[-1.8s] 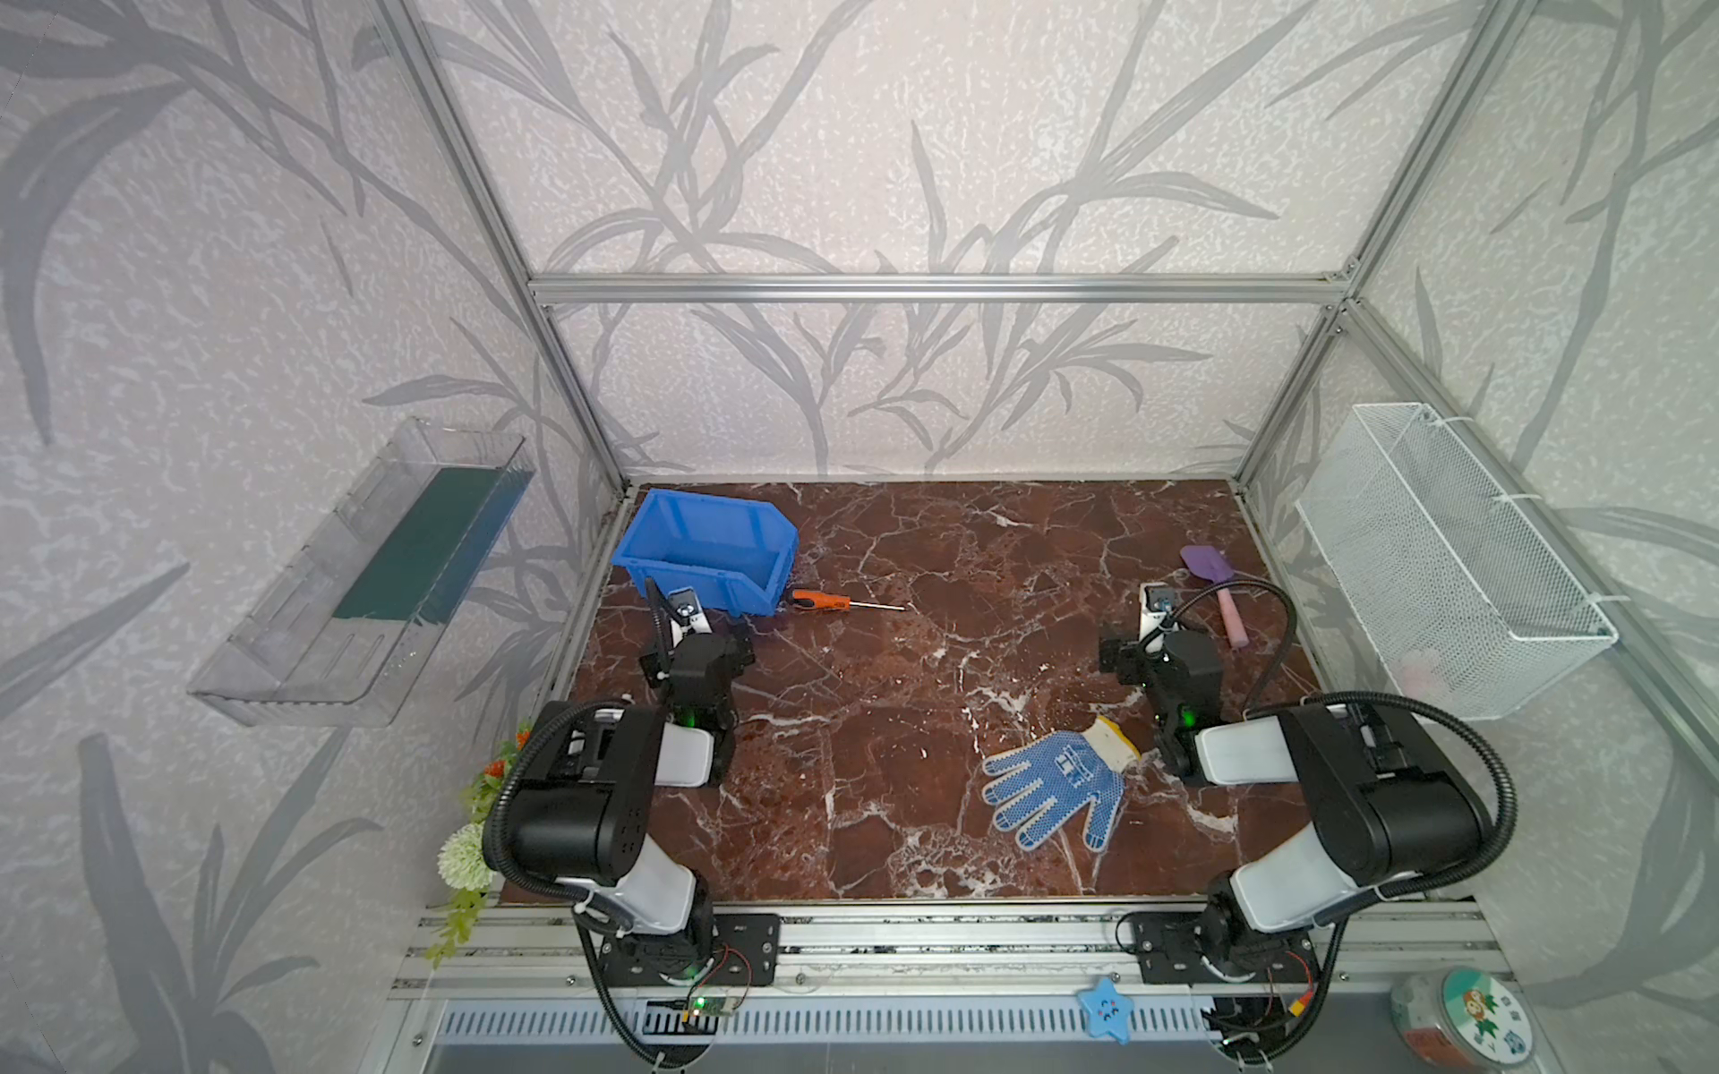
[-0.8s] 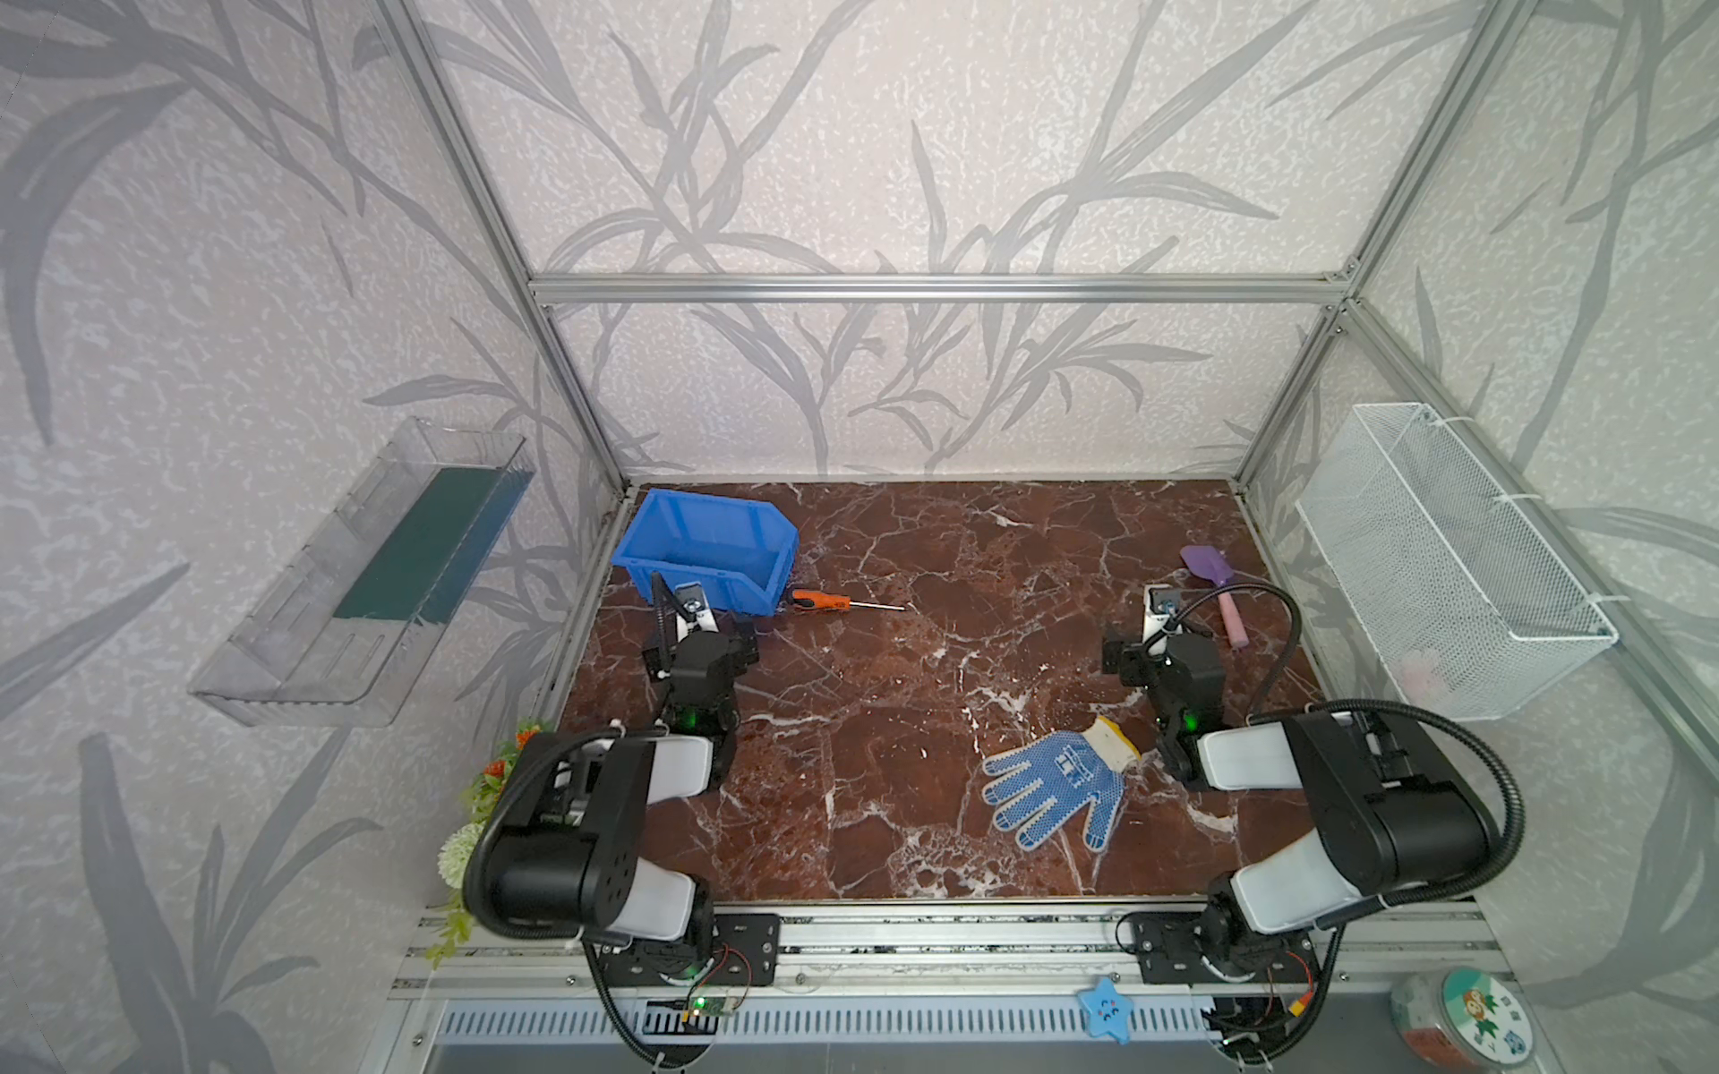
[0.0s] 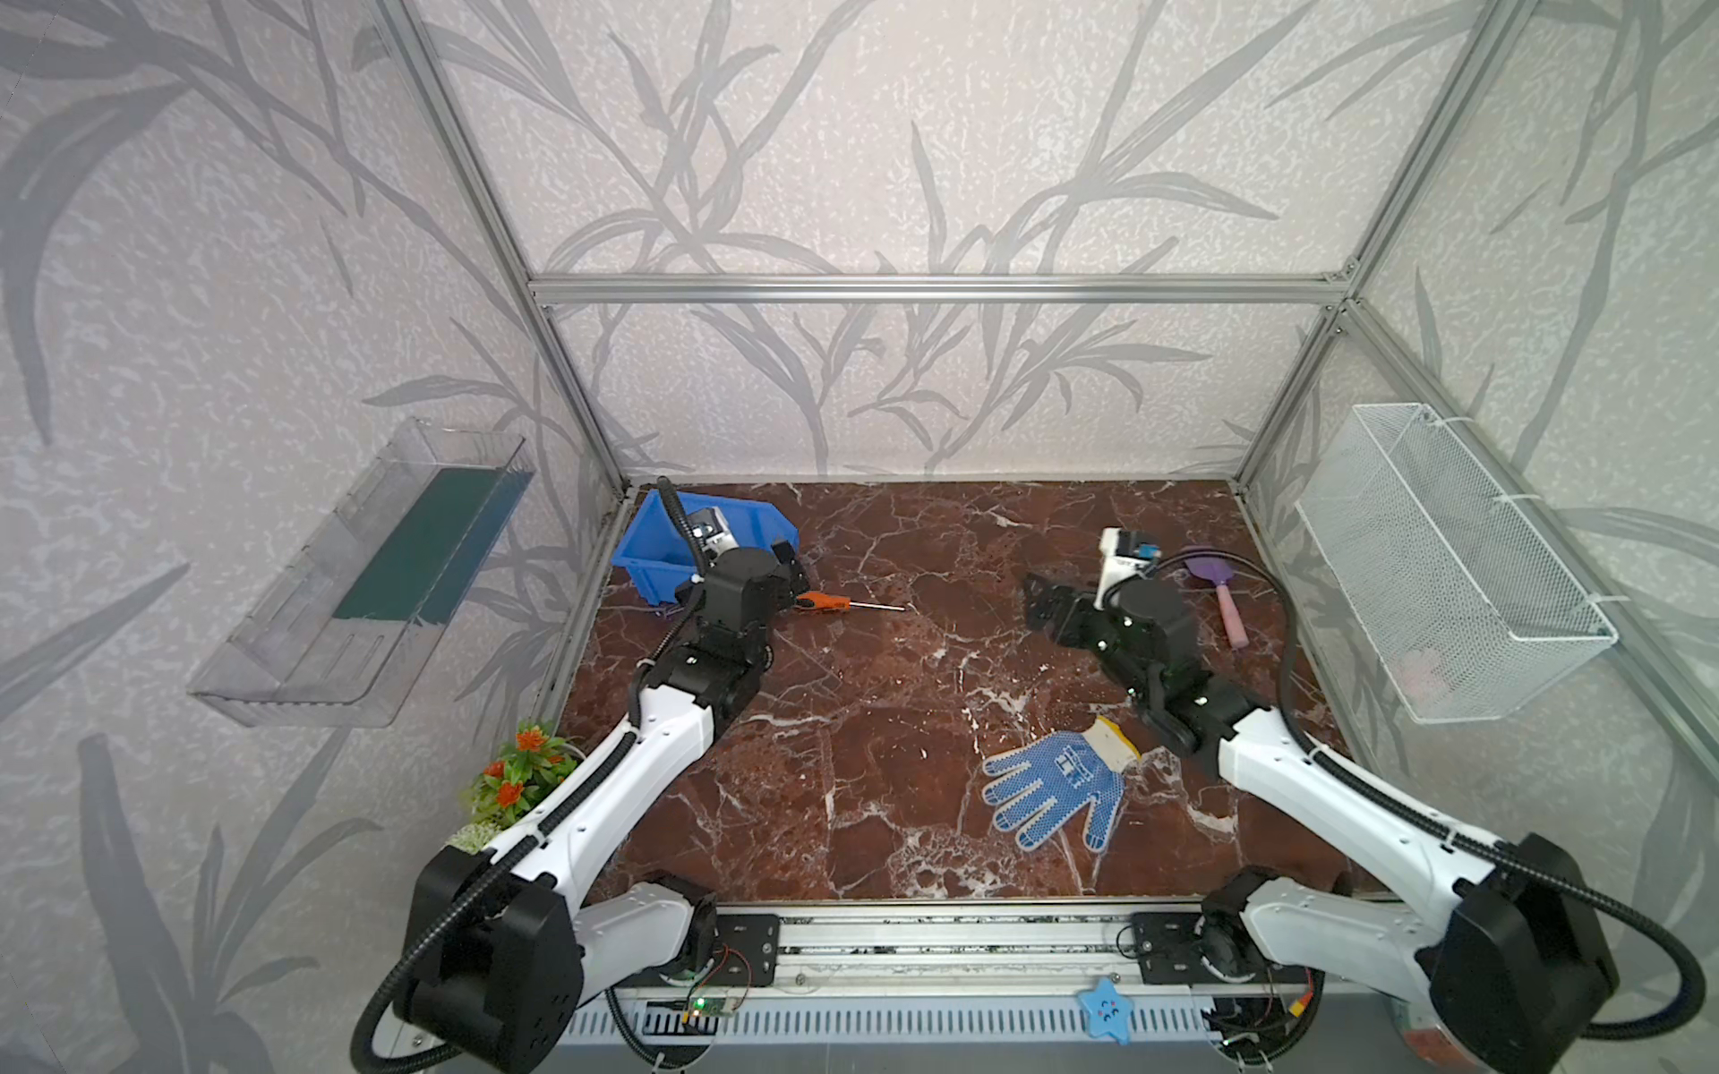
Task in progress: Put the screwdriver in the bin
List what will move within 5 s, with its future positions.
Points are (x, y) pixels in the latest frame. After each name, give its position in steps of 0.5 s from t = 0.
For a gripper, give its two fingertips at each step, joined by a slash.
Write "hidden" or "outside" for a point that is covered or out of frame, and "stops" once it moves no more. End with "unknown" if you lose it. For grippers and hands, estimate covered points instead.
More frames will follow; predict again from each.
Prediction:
blue plastic bin: (709, 550) (709, 550) (722, 550) (741, 547) (794, 522) (924, 523) (983, 567) (986, 587) stops
orange-handled screwdriver: (841, 601) (841, 601) (841, 601) (843, 618) (854, 645) (862, 655) (862, 655) (862, 655) (862, 655) (862, 655) hidden
robot's left gripper: (709, 571)/(777, 542) (692, 596)/(742, 553) (687, 590)/(715, 558) (695, 572)/(701, 566) (708, 549)/(714, 545) (887, 502)/(895, 502) (944, 580)/(952, 580) (931, 577)/(957, 574) (789, 567)/(849, 538) (743, 649)/(783, 603) (739, 661)/(768, 612)
robot's right gripper: (1027, 575)/(1087, 585) (952, 655)/(1012, 633) (916, 682)/(970, 644) (925, 674)/(982, 638) (939, 661)/(999, 632) (1055, 612)/(1122, 622) (1083, 637)/(1149, 650) (1063, 648)/(1126, 654) (968, 649)/(1033, 637) (839, 663)/(902, 661) (805, 656)/(861, 664)

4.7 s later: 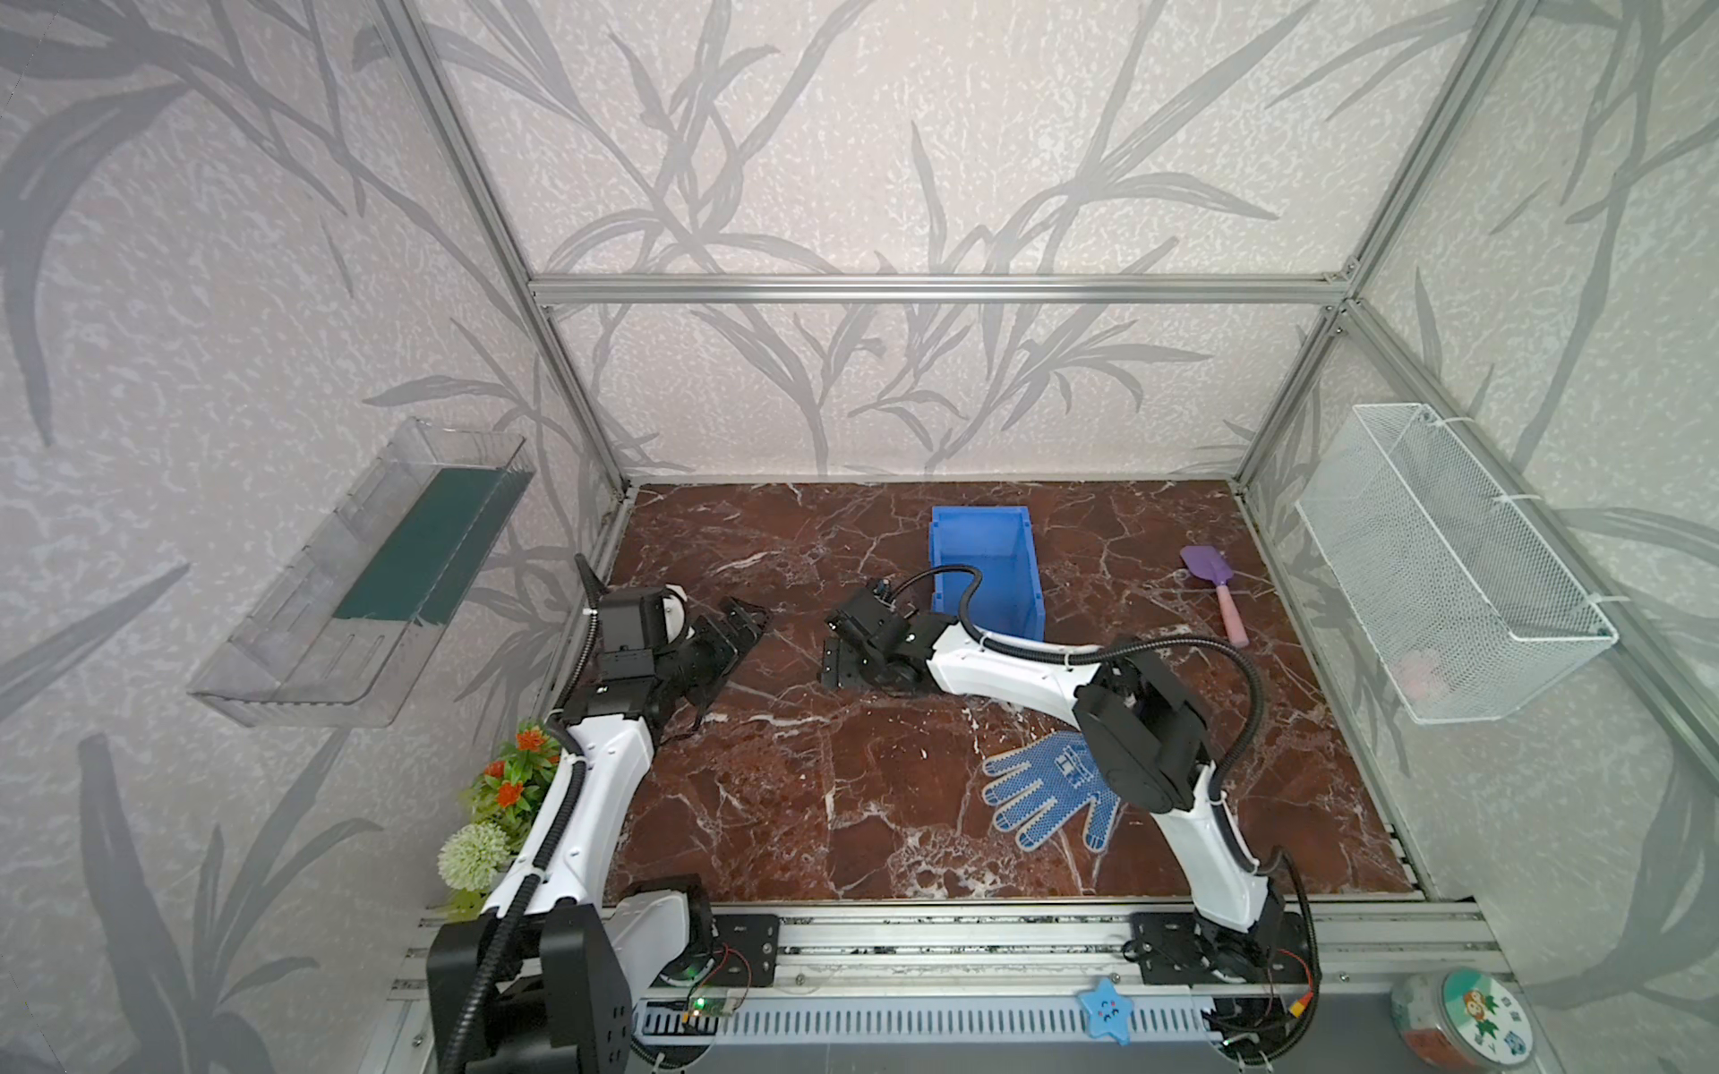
robot's left gripper: (736, 661)/(770, 613) (734, 660)/(759, 609) (734, 660)/(756, 609) (742, 650)/(767, 603) (819, 623)/(859, 594) (854, 633)/(900, 610) (856, 637)/(903, 614) (844, 633)/(896, 612) (767, 591)/(835, 575) (664, 622)/(732, 601) (620, 654)/(685, 624)
robot's right gripper: (826, 666)/(884, 669) (811, 652)/(858, 660) (852, 664)/(871, 664) (881, 660)/(900, 656) (970, 602)/(988, 607) (968, 602)/(984, 611) (963, 596)/(979, 605) (953, 585)/(982, 600) (998, 567)/(1060, 568) (1124, 644)/(1199, 647) (1122, 634)/(1195, 637)

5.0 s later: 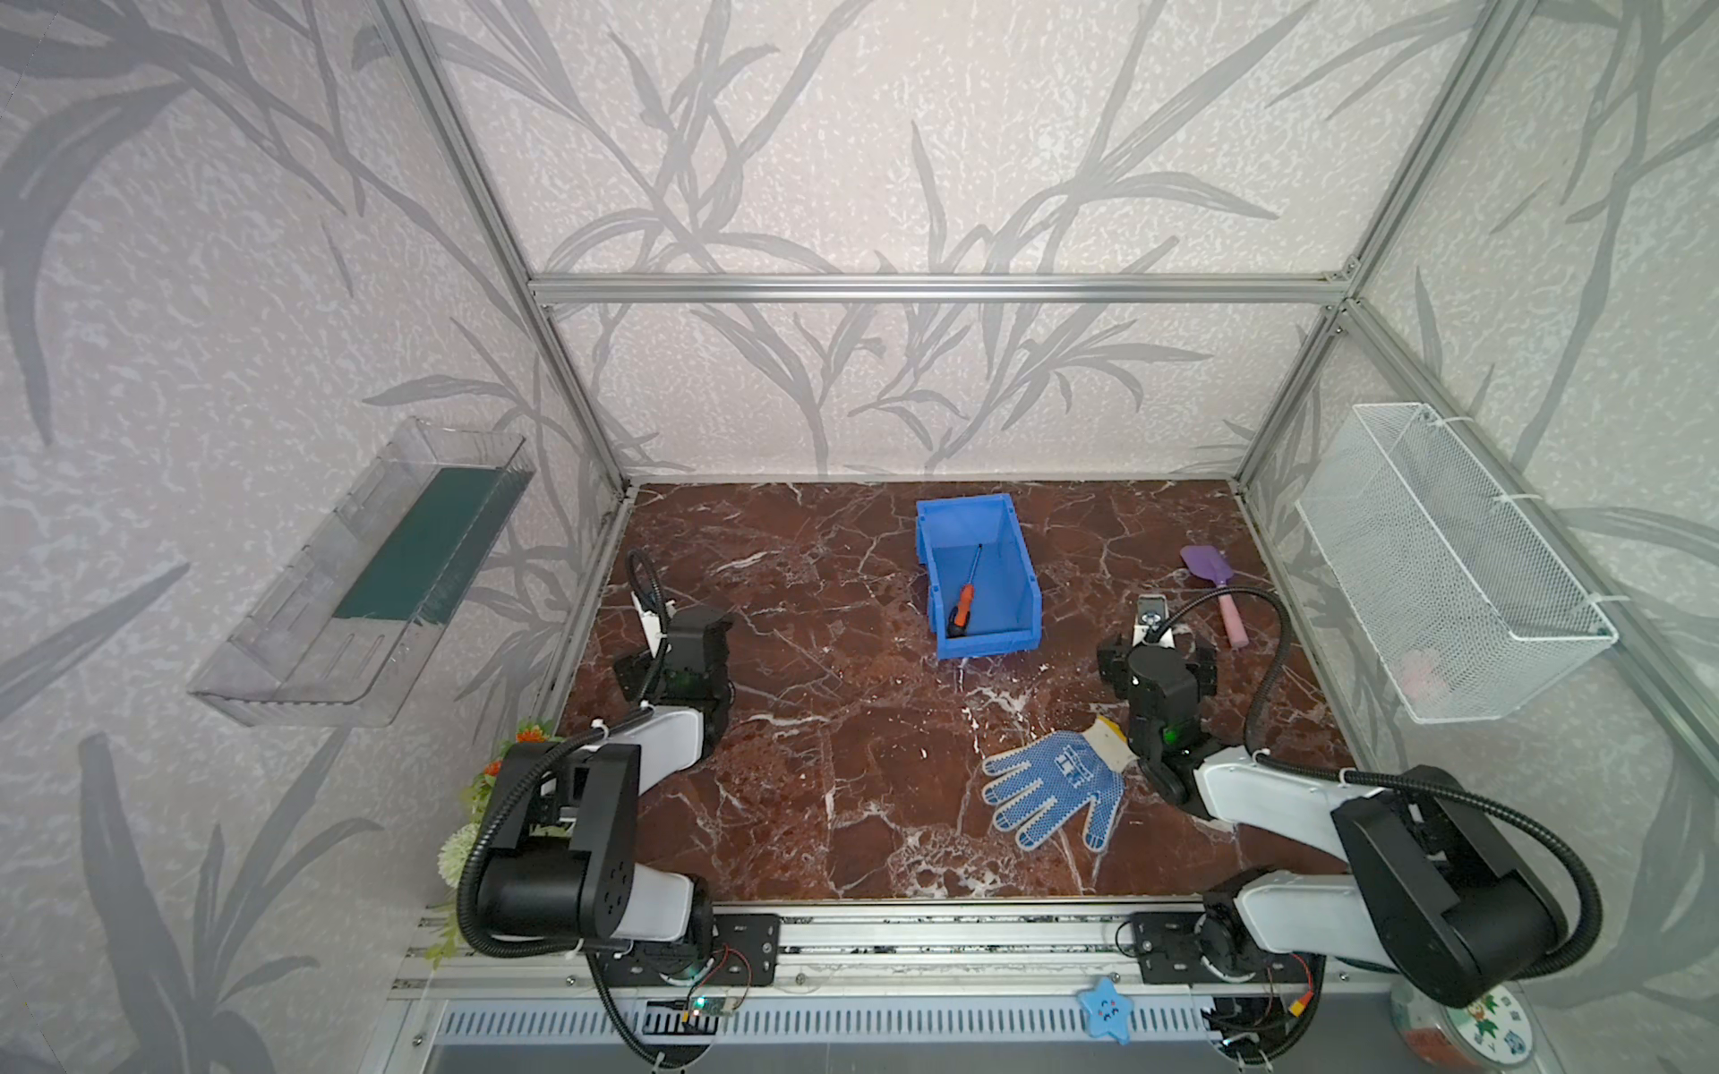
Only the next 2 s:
robot's left gripper: (620, 653)/(685, 622) (632, 654)/(697, 625) (656, 633)/(722, 614) stops

